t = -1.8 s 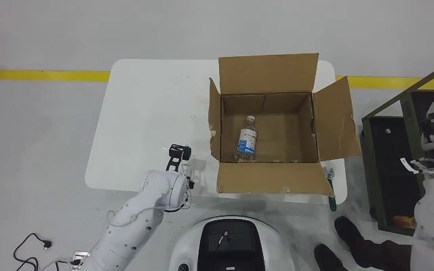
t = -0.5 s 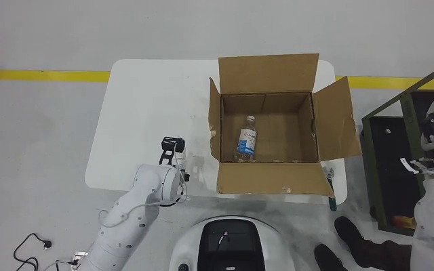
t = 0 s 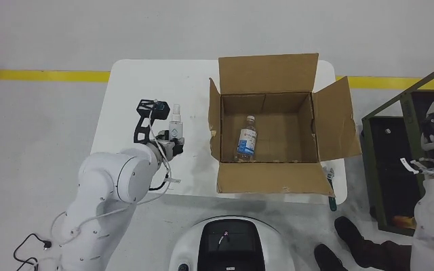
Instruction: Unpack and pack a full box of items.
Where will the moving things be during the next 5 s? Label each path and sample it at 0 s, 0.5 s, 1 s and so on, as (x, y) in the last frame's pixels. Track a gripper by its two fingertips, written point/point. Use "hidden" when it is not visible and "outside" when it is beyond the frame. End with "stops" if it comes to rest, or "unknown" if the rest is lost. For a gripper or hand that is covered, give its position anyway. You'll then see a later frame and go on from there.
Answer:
small white spray bottle: (176, 127) (182, 125) (199, 98) (245, 92) (260, 94) (275, 104) (285, 118) (268, 126) (257, 125) (241, 131) hidden
robot's left gripper: (171, 138)/(183, 140) (176, 136)/(189, 139) (186, 114)/(200, 117) (240, 97)/(254, 103) (252, 105)/(266, 112) (276, 118)/(290, 126) (276, 129)/(290, 132) (262, 137)/(274, 139) (248, 129)/(259, 131) (232, 135)/(243, 138) (220, 128)/(254, 139)

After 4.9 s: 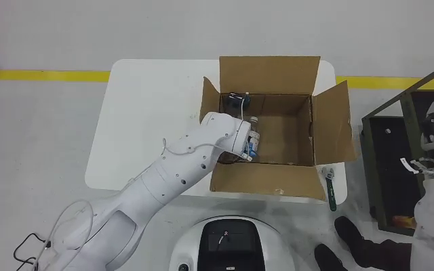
clear plastic water bottle: (251, 140) (258, 142) (261, 142) stops
robot's left gripper: (222, 131)/(250, 140) (232, 108)/(275, 127) (224, 80)/(278, 107) (195, 85)/(250, 111) stops
robot's right gripper: outside outside (417, 99)/(418, 99) (392, 110)/(392, 110) (392, 110)/(392, 110) (377, 129)/(377, 129) (360, 158)/(361, 158) (353, 169)/(353, 169) (348, 178)/(349, 178) (350, 176)/(351, 175) (340, 186)/(340, 186)

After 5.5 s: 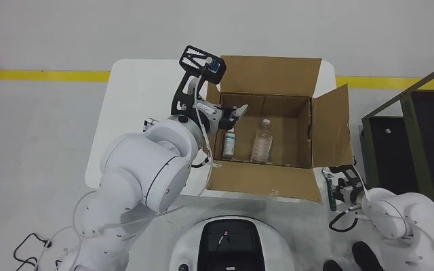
green-handled adjustable wrench: (330, 188) (330, 188) (330, 188) (330, 189) (332, 186) (362, 147) (355, 132) (338, 125) (310, 129) (288, 135) (291, 138)
robot's right gripper: (330, 189)/(340, 186) (323, 190)/(342, 185) (322, 190)/(337, 186) (322, 190)/(335, 187) (328, 186)/(329, 185) (360, 145)/(362, 145) (383, 120)/(385, 120) (340, 123)/(342, 123) (303, 128)/(305, 127) (287, 133)/(288, 133) (271, 131)/(304, 129)

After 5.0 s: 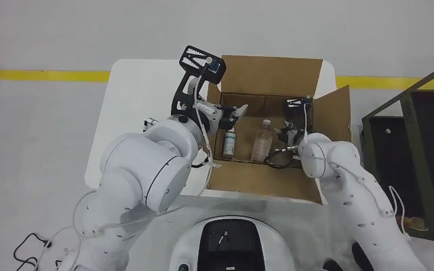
robot's left gripper: (195, 85)/(250, 111) (195, 85)/(250, 111) (195, 85)/(250, 111) (197, 85)/(250, 112) (173, 88)/(187, 95) (190, 107)/(190, 107) (190, 107)/(190, 107) (204, 116)/(204, 116) (243, 120)/(243, 120) (250, 130)/(250, 130) (221, 100)/(249, 123)
robot's right gripper: (271, 131)/(304, 129) (296, 99)/(334, 95) (388, 96)/(388, 96) (388, 113)/(389, 113) (368, 124)/(368, 124) (330, 120)/(330, 120) (300, 129)/(300, 129) (300, 127)/(300, 127) (342, 121)/(342, 121) (348, 124)/(348, 124) (347, 124)/(347, 124)

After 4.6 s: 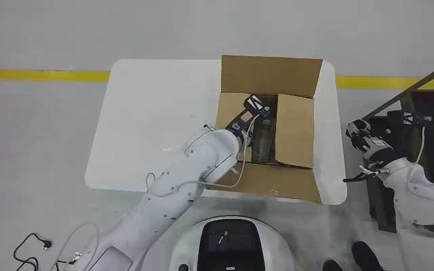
clear plastic water bottle: (262, 142) (262, 142) (262, 142) (262, 142) (262, 142) (262, 142) (262, 142) (262, 143) (263, 150) (262, 157) (262, 157)
brown cardboard box: (266, 129) (266, 129) (266, 129) (266, 129) (266, 129) (266, 129) (266, 129) (266, 128) (264, 131) (264, 138) (264, 140)
robot's left gripper: (249, 129)/(250, 129) (211, 95)/(246, 122) (206, 101)/(244, 143) (212, 101)/(247, 147) (198, 109)/(222, 165) (202, 144)/(209, 195) (210, 161)/(207, 208) (230, 164)/(230, 183) (237, 177)/(237, 178) (234, 165)/(238, 181) (229, 122)/(247, 168)

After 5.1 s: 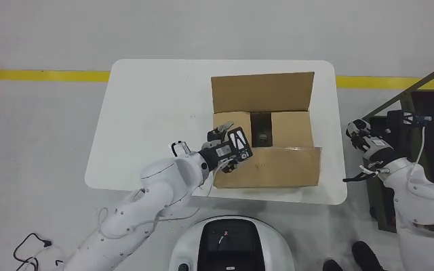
brown cardboard box: (264, 140) (264, 140) (264, 140) (263, 141) (259, 147) (256, 153) (253, 154) stops
robot's left gripper: (227, 120)/(246, 164) (222, 116)/(243, 158) (218, 116)/(239, 157) (216, 116)/(238, 157) (215, 115)/(237, 156) (203, 114)/(228, 156) (214, 124)/(234, 167) (216, 128)/(235, 167) (224, 145)/(231, 158) (219, 143)/(227, 157) (184, 115)/(211, 156)
robot's right gripper: (347, 124)/(347, 124) (352, 106)/(352, 106) (324, 87)/(324, 87) (306, 87)/(306, 87) (305, 106)/(305, 106) (305, 117)/(305, 117) (303, 123)/(303, 123) (323, 93)/(323, 93) (304, 104)/(305, 104) (270, 131)/(270, 131) (261, 143)/(262, 143)

